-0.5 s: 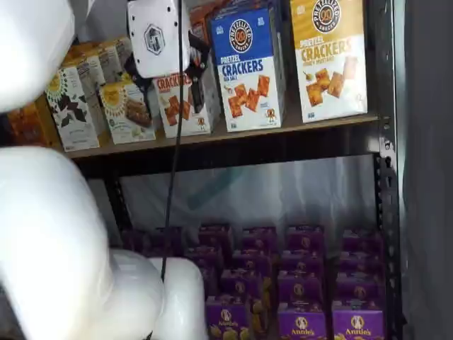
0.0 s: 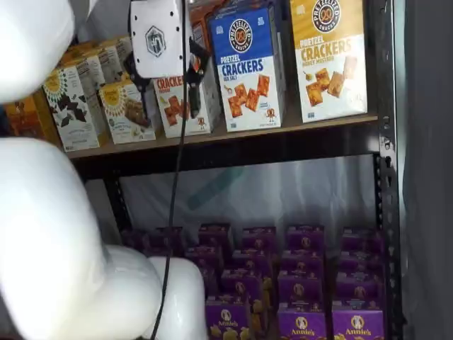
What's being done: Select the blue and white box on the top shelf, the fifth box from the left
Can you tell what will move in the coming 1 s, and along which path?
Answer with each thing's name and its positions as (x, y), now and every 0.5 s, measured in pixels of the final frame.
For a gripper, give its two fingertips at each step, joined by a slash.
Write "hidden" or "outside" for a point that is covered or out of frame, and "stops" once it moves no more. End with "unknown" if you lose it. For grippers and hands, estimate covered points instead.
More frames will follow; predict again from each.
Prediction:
robot gripper: (147, 120)/(194, 119) (168, 108)/(210, 106) (183, 88)/(226, 81)

